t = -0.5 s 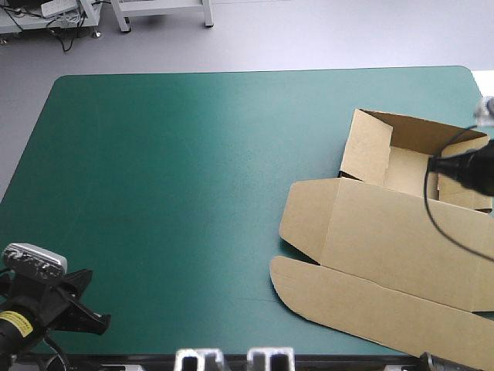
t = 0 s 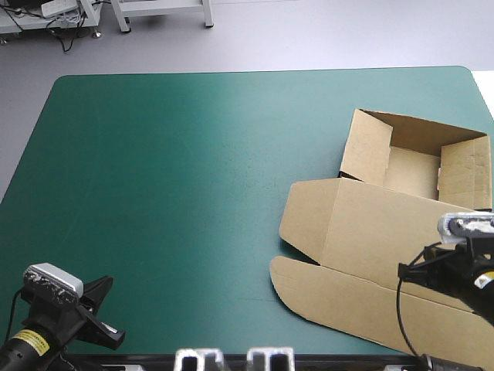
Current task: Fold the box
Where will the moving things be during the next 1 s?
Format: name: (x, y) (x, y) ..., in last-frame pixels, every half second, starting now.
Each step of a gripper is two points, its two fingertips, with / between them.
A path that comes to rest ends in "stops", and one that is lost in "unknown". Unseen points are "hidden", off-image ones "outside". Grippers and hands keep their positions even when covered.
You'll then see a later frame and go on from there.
right gripper: (425, 249)/(430, 247) (429, 275)/(434, 273) (431, 271)/(436, 269)

